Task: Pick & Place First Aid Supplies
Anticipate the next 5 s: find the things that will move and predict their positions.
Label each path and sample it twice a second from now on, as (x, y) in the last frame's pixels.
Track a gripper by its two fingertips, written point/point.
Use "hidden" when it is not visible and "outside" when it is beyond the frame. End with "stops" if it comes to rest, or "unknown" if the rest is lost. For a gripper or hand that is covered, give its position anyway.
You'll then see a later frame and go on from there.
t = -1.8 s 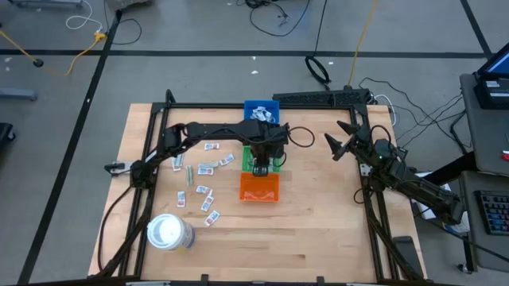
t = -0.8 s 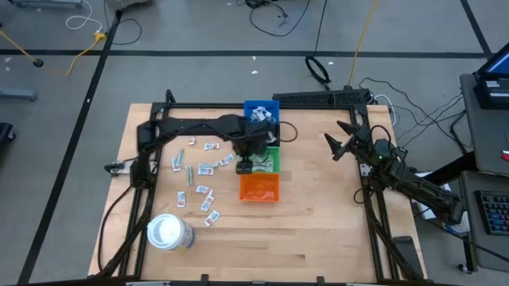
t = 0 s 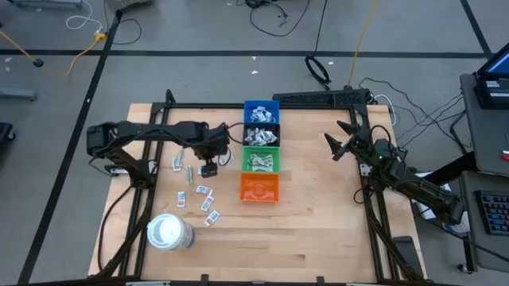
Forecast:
green and white sachet: hidden (209, 164) (209, 164) hidden hidden hidden hidden hidden hidden (258, 160) (258, 160)
robot's left gripper: (213, 153)/(215, 168) (214, 157)/(218, 171) (218, 163)/(218, 166) (213, 163)/(213, 163) (215, 161)/(215, 161) (244, 153)/(244, 153) (264, 156)/(264, 156) (265, 159)/(265, 160) (264, 151)/(271, 161) (257, 149)/(270, 155) (220, 155)/(234, 157)

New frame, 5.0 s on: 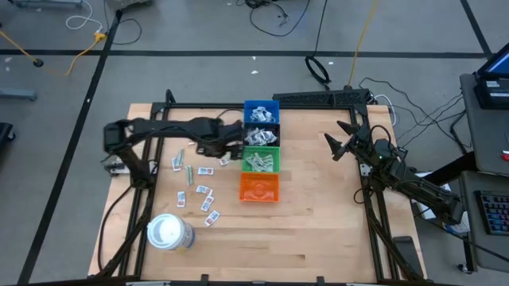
green and white sachet: (189, 176) (189, 176) (190, 175) (190, 175) (190, 172) hidden hidden (259, 161) hidden hidden hidden
robot's left gripper: (220, 155)/(234, 157) (194, 168)/(208, 166) (182, 176)/(195, 176) (188, 177)/(191, 177) (189, 173)/(189, 173) (193, 171)/(193, 171) (229, 156)/(229, 156) (252, 157)/(252, 157) (255, 159)/(255, 160) (255, 152)/(257, 164) (248, 144)/(261, 154)

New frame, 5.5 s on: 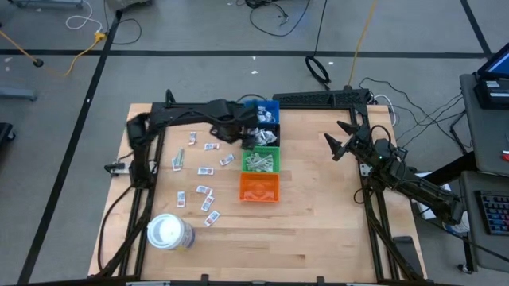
green and white sachet: (179, 158) (179, 158) (179, 158) (179, 158) (182, 159) (186, 159) (190, 155) (217, 153) (238, 152) hidden hidden
robot's left gripper: (230, 142)/(244, 147) (189, 147)/(204, 149) (171, 153)/(186, 155) (173, 152)/(184, 156) (183, 157)/(187, 158) (187, 156)/(188, 157) (187, 155)/(187, 155) (222, 151)/(222, 151) (246, 151)/(246, 151) (262, 159)/(262, 159) (262, 157)/(262, 159)

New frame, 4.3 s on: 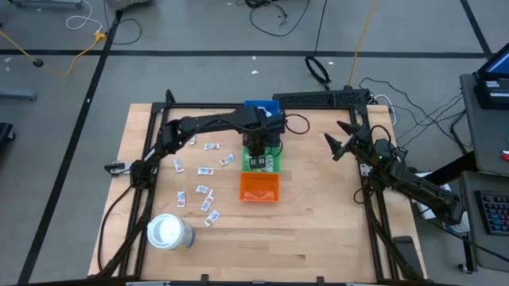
white and blue packet: (181, 199) (181, 199) (181, 199) (181, 199) (181, 199) (181, 199) (181, 199) (181, 199) (183, 198) (188, 194) (194, 191)
robot's left gripper: (258, 155)/(258, 155) (262, 159)/(262, 160) (261, 150)/(262, 161) (254, 145)/(266, 156) (226, 149)/(242, 153) (187, 168)/(203, 168) (173, 185)/(189, 187) (172, 195)/(186, 197) (185, 199)/(190, 199) (193, 201)/(194, 201) (197, 191)/(197, 191)

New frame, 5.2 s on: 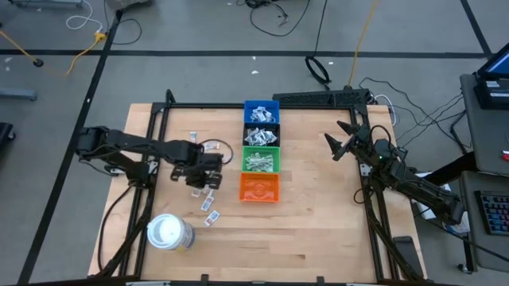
white and blue packet: (196, 189) hidden hidden hidden hidden (255, 189) stops
robot's left gripper: (201, 187)/(201, 187) (222, 177)/(222, 177) (248, 184)/(248, 184) (254, 187)/(254, 187) (252, 181)/(253, 190) (241, 173)/(248, 187) (237, 184)/(245, 198) (220, 201)/(229, 212) (205, 209)/(214, 220) (205, 213)/(214, 225) (212, 217)/(218, 226)

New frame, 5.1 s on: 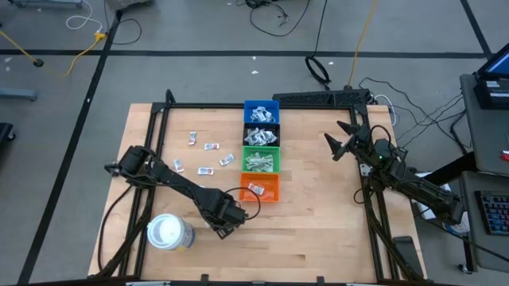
white and blue packet: (212, 218) hidden hidden hidden hidden hidden hidden (254, 188) stops
robot's left gripper: (212, 218)/(217, 225) (210, 215)/(210, 216) (206, 199)/(206, 199) (232, 189)/(232, 189) (249, 184)/(249, 184) (253, 184)/(253, 184) (253, 185)/(253, 187) (255, 178)/(257, 191) (247, 176)/(259, 185) (225, 183)/(238, 192) (202, 189)/(215, 197)

